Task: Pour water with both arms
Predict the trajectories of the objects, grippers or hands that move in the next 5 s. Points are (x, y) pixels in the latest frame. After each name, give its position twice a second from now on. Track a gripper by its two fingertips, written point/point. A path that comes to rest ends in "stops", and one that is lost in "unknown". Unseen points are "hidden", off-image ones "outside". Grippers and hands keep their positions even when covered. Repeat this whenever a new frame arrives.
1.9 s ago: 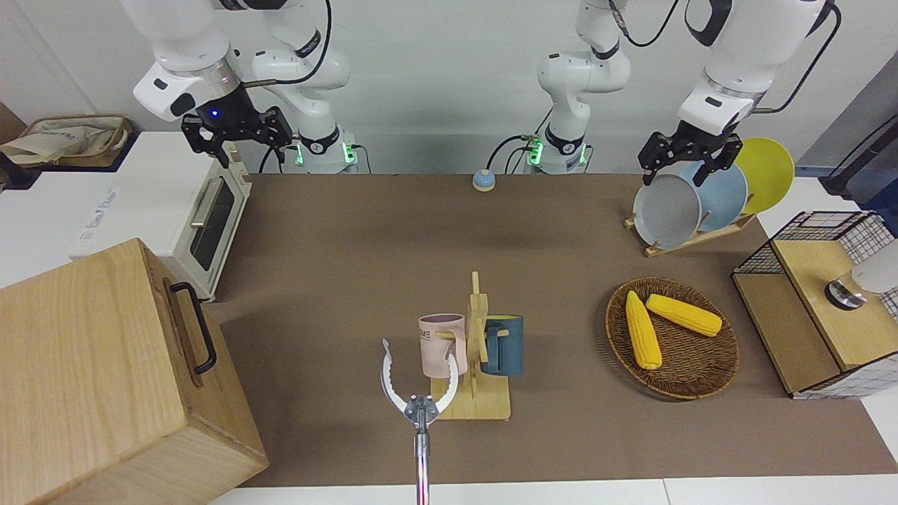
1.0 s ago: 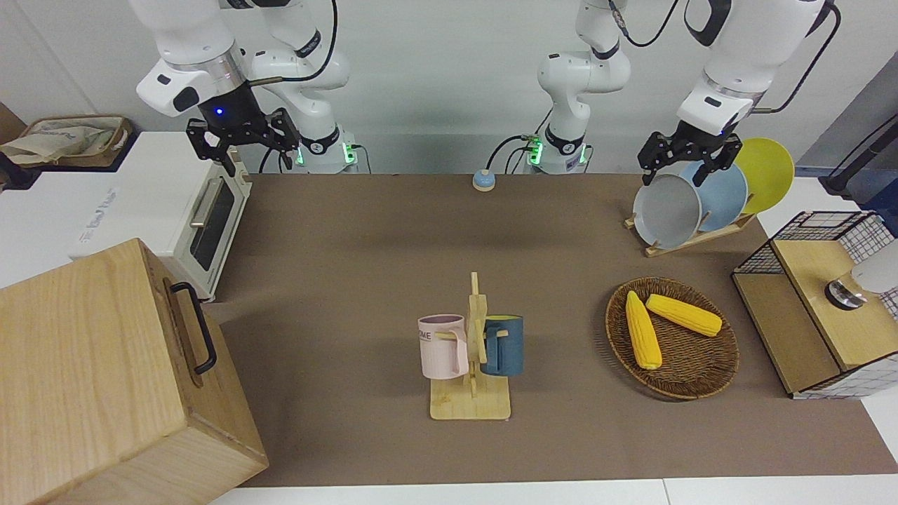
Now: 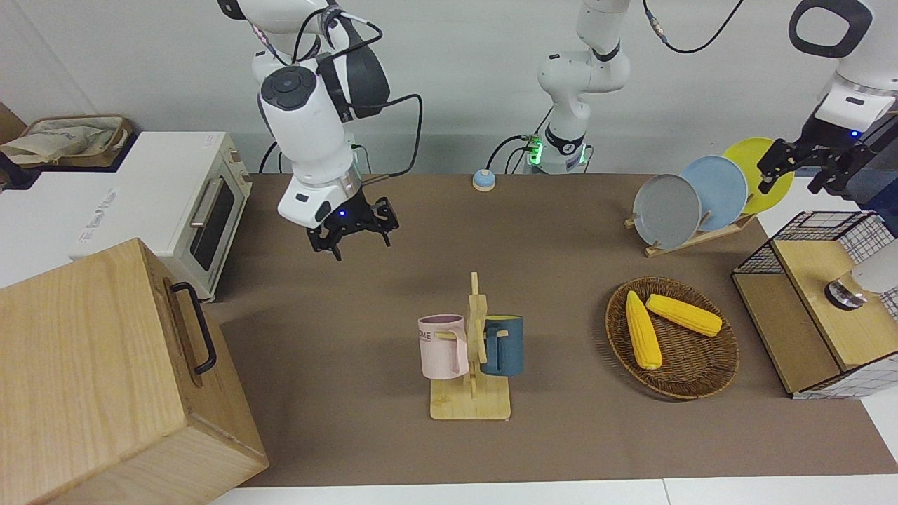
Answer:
pink mug: (442, 346) (442, 346) (442, 346) (442, 348) (441, 353) (439, 355) (433, 352) (411, 346) (377, 341) (350, 320) (355, 284)
white bottle with metal cap: (873, 275) (873, 275) (873, 275) (873, 275) (874, 275) (877, 275) (886, 258) (880, 211) (848, 184) (777, 170) (713, 157)
left gripper: (338, 260)/(389, 245) (371, 299)/(421, 283) (388, 338)/(434, 318) (397, 350)/(430, 330) (410, 352)/(422, 340) (414, 352)/(420, 342) (408, 348)/(414, 339) (385, 341)/(391, 331) (349, 335)/(357, 326) (324, 314)/(332, 306) (330, 279)/(339, 273)
right gripper: (763, 192)/(812, 192) (824, 209)/(872, 210) (849, 252)/(895, 254) (849, 276)/(893, 278) (863, 282)/(896, 282) (873, 282)/(897, 282) (891, 263)/(897, 263) (888, 218)/(897, 218) (837, 197)/(864, 195) (754, 186)/(791, 183) (690, 173)/(727, 170)

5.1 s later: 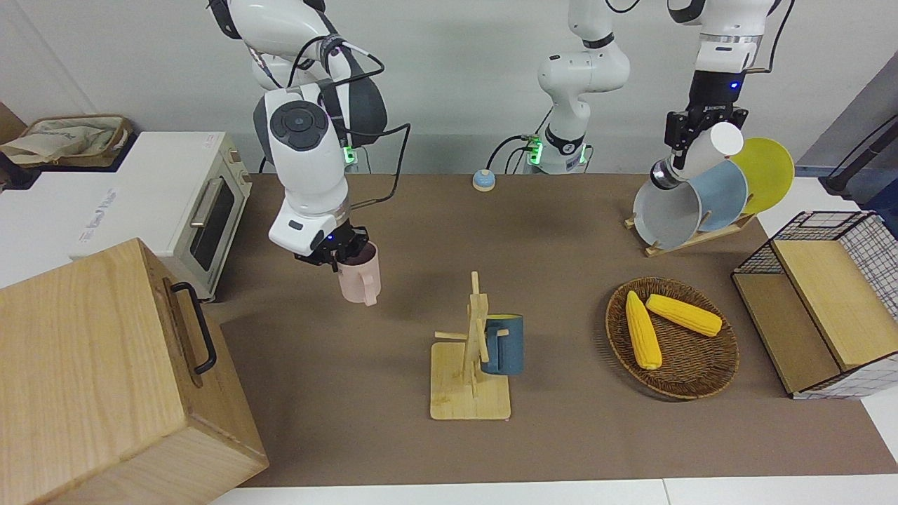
pink mug: (359, 274) (425, 256) (487, 254) (525, 262) (538, 264) stops
white bottle with metal cap: (700, 153) (666, 156) (644, 158) (635, 159) (634, 161) (631, 162) (621, 168) (601, 180) (582, 193) (565, 204) (557, 210)
left gripper: (335, 269)/(344, 264) (403, 251)/(412, 246) (468, 246)/(476, 243) (505, 253)/(514, 249) (517, 254)/(529, 251) (515, 254)/(544, 254) (479, 247)/(528, 249) (419, 231)/(469, 231) (358, 214)/(411, 212) (293, 196)/(348, 194) (252, 184)/(307, 185)
right gripper: (678, 168)/(714, 166) (645, 170)/(683, 167) (623, 170)/(660, 169) (615, 170)/(652, 170) (614, 172)/(650, 172) (611, 173)/(648, 173) (601, 178)/(638, 178) (582, 189)/(619, 189) (563, 200)/(600, 200) (548, 209)/(584, 210) (540, 212)/(576, 215)

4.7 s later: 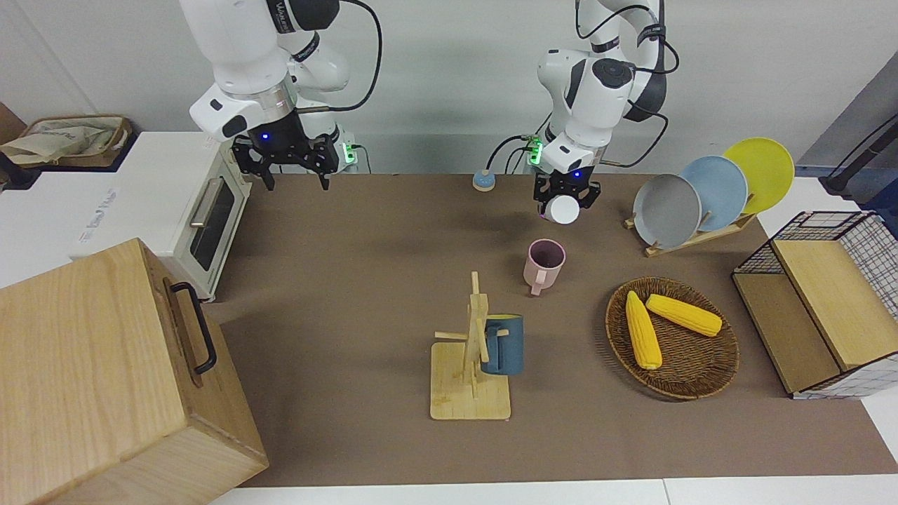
left gripper: (271, 189)/(326, 188) (243, 181)/(298, 184) (239, 181)/(294, 184) (236, 181)/(291, 185) (233, 181)/(288, 185) (227, 181)/(281, 185) (217, 179)/(271, 186) stops

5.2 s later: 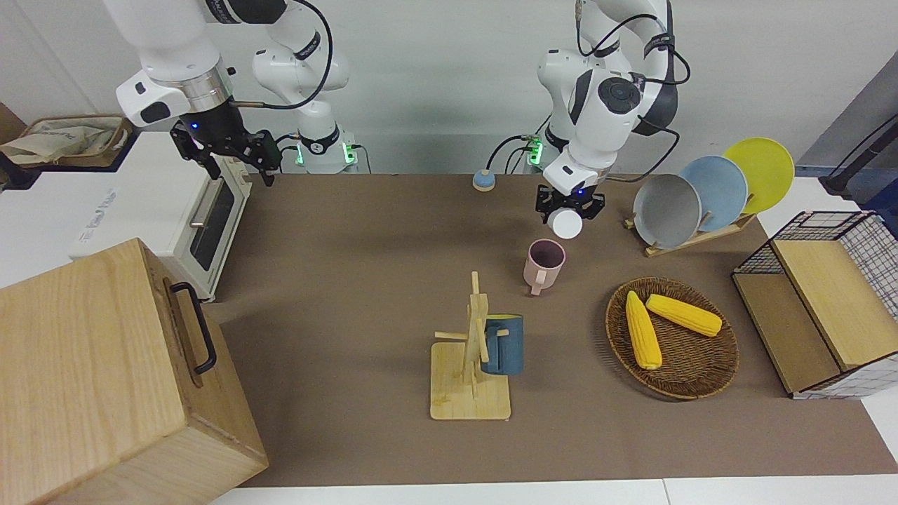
white bottle with metal cap: (563, 220) (568, 216) (599, 219) (680, 217) (779, 199) (864, 217) (888, 252) (891, 267) (889, 273) (885, 278) (884, 281)
right gripper: (544, 222)/(581, 224) (549, 219)/(586, 222) (578, 226)/(616, 227) (658, 230)/(695, 229) (755, 216)/(793, 213) (851, 229)/(886, 227) (891, 252)/(897, 252) (897, 270)/(897, 270) (892, 278)/(897, 278) (884, 284)/(897, 284) (878, 288)/(897, 288)

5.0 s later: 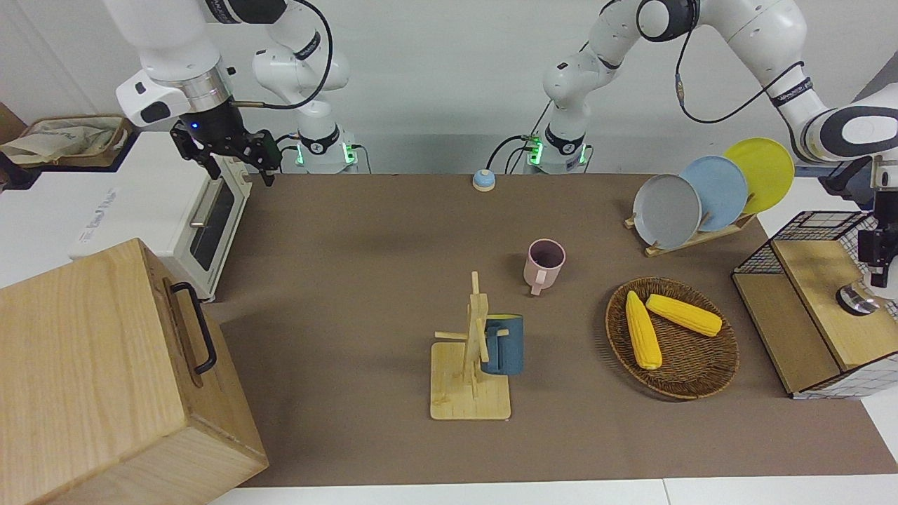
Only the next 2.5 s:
right gripper: (878, 288)/(897, 288) (880, 279)/(897, 280) (868, 269)/(897, 270) (855, 243)/(897, 244) (829, 203)/(878, 206) (758, 189)/(811, 189)

